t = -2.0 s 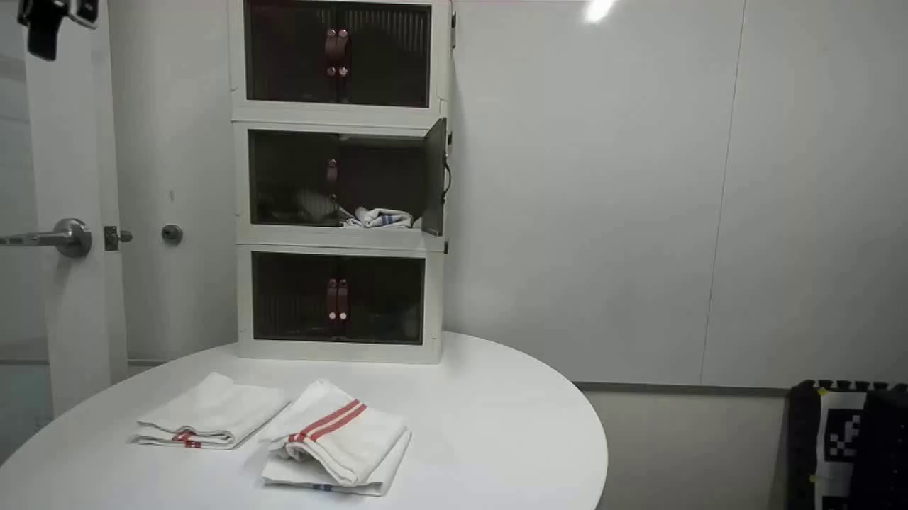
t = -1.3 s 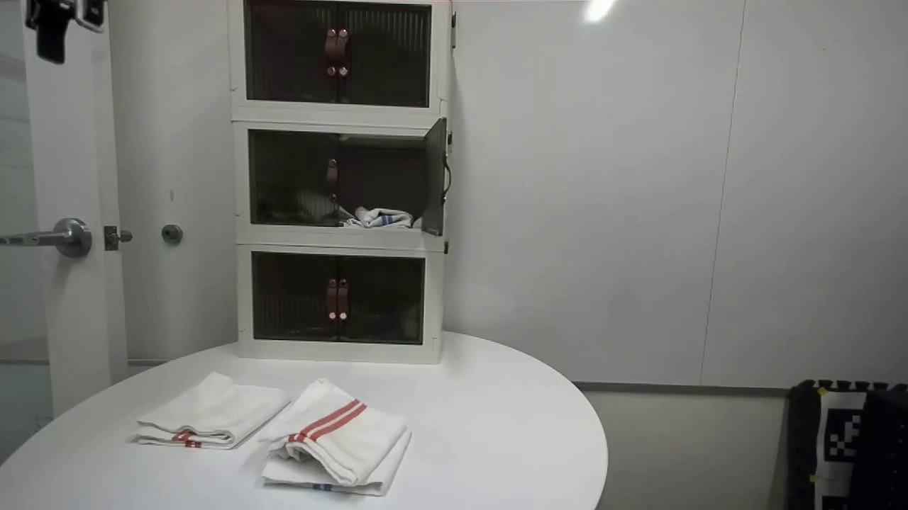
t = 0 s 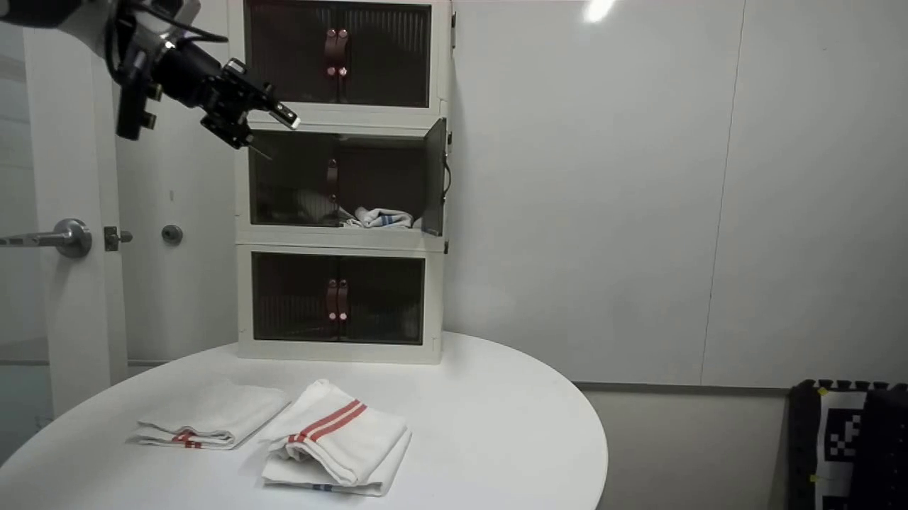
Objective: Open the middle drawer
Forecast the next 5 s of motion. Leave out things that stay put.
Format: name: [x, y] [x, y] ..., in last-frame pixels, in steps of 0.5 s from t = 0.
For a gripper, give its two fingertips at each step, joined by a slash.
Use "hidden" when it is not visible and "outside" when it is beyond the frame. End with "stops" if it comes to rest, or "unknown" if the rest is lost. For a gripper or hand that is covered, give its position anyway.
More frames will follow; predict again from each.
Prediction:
gripper: [296, 126]/[275, 153] [312, 128]/[295, 149] [314, 126]/[298, 148] [308, 127]/[295, 144] [317, 142]/[304, 153] [333, 173]/[318, 178] [348, 185]/[332, 187] [344, 190]/[326, 191] [346, 189]/[328, 189] [348, 183]/[329, 182] [359, 182]/[340, 181]

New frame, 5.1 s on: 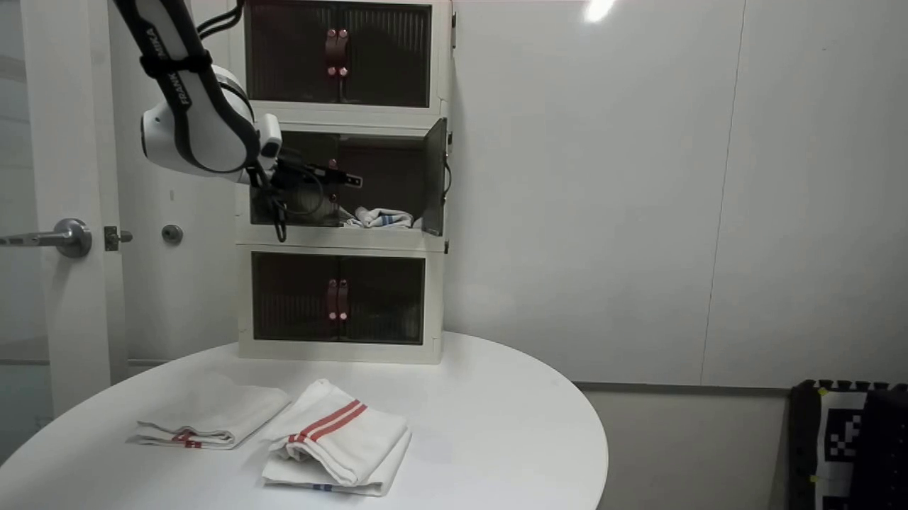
gripper: [359, 182]/[340, 181] [346, 186]/[328, 186] [313, 209]/[294, 208] [296, 194]/[273, 194] [253, 143]/[216, 141] [247, 144]/[211, 143] [261, 98]/[235, 93] [263, 94]/[238, 89] [213, 109]/[183, 94] [262, 89]/[233, 86] [287, 88]/[264, 99]

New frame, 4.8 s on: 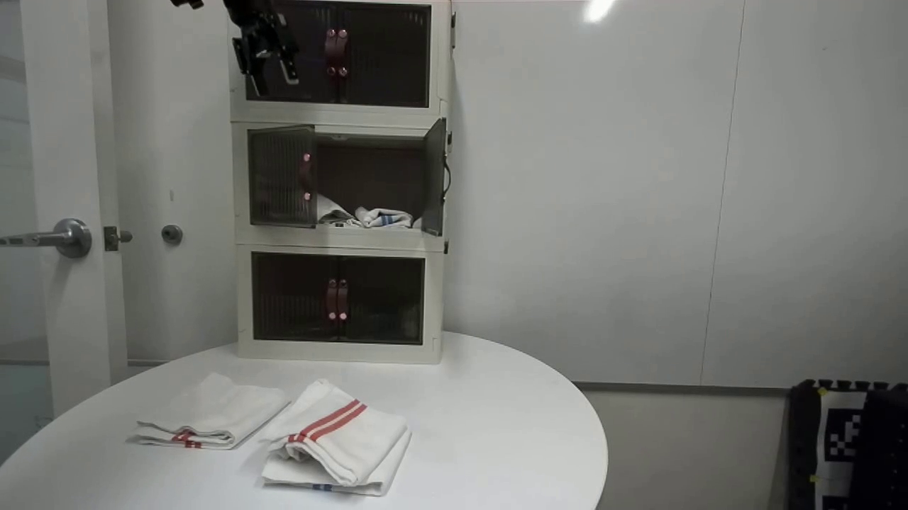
gripper: [294, 84]/[268, 95] [287, 90]/[264, 101] [279, 93]/[250, 102] [273, 87]/[228, 95] [320, 92]/[268, 104] [339, 101]/[295, 118] [353, 100]/[323, 117] [351, 101]/[322, 118] [348, 112]/[316, 126] [336, 127]/[302, 139] [299, 137]/[260, 145]

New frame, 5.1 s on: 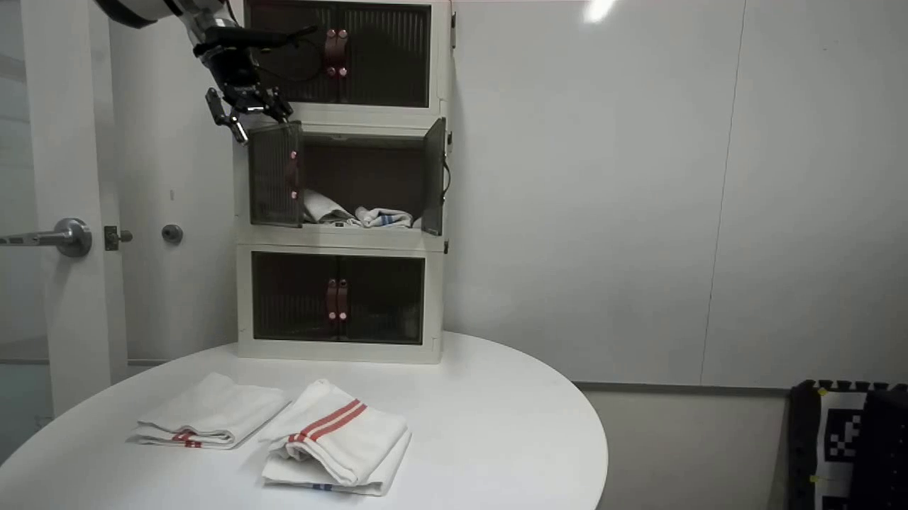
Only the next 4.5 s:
dark translucent cabinet door with brown handle: [275, 174] [247, 172] [224, 170] stops
gripper: [290, 136]/[250, 143] [265, 129]/[219, 138] [247, 125]/[197, 137] [235, 101]/[180, 112] [243, 45]/[187, 57] [319, 34]/[271, 52] [354, 96]/[310, 110] [347, 123]/[306, 137] [350, 138]/[303, 146] [336, 146]/[284, 152]

